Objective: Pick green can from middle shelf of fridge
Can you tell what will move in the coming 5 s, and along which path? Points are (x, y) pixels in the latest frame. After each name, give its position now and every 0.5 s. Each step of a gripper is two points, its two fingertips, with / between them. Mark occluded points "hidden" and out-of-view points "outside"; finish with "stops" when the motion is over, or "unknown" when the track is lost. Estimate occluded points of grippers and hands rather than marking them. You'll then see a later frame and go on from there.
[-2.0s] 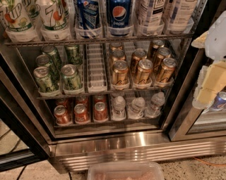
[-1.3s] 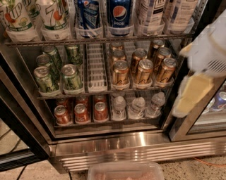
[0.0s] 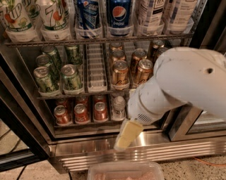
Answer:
robot gripper: (117, 149)/(130, 91) (88, 148)/(107, 91) (60, 147)/(83, 90) (39, 147)/(66, 89) (36, 147)/(65, 90) (30, 143)/(65, 89) (27, 140)/(67, 89) (24, 134)/(69, 88) (20, 127)/(71, 88) (18, 124)/(70, 88) (17, 122)/(70, 87)

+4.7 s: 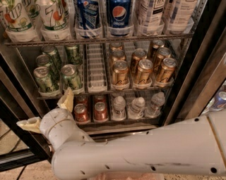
robot gripper: (17, 123)/(69, 88) (16, 121)/(70, 87) (16, 118)/(70, 86) (15, 117)/(64, 86) (20, 110)/(60, 87) (25, 105)/(58, 87) (23, 104)/(62, 84) (30, 98)/(56, 85) (28, 98)/(56, 85) (25, 98)/(57, 83) (24, 97)/(58, 81)

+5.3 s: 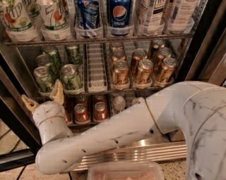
robot gripper: (23, 95)/(58, 79) (22, 95)/(56, 79) (22, 95)/(56, 80) (24, 95)/(57, 81) (25, 94)/(56, 81) (25, 91)/(56, 79) (27, 88)/(55, 77) (29, 86)/(56, 76) (32, 82)/(56, 73) (34, 80)/(56, 72) (34, 81)/(55, 72)

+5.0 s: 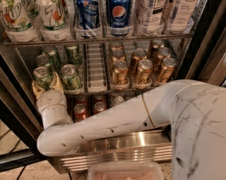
green soda can: (45, 79) (45, 79) (44, 76) (43, 73) (43, 74) (48, 76) (64, 75) (80, 75) (87, 78) (84, 82) (81, 87)
green soda can: (47, 67) (47, 67) (47, 67) (47, 68) hidden hidden (45, 80) stops
green soda can: (52, 57) (52, 57) (52, 57) (52, 57) (51, 60) (50, 63) (48, 67) stops
green soda can: (71, 77) (71, 77) (71, 77) (71, 77) (71, 77) (73, 76) (76, 74) (76, 77) (75, 78) stops
green soda can: (73, 54) (73, 54) (73, 54) (73, 54) (73, 54) (73, 54) (73, 54) (73, 55) (73, 55) (72, 58) (72, 62)
robot gripper: (34, 81)/(55, 72) (34, 81)/(55, 72) (32, 78)/(55, 70) (30, 75)/(54, 68) (28, 76)/(53, 70) (33, 78)/(59, 72) (50, 77)/(74, 71) (66, 77)/(90, 70) (73, 78)/(98, 70) (70, 83)/(95, 74) (66, 88)/(92, 78)

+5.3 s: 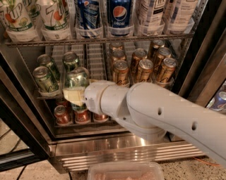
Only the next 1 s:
green soda can: (78, 90) (78, 103) (83, 110)
robot gripper: (64, 91)/(90, 81) (63, 105)/(90, 92) (67, 111)/(95, 99)

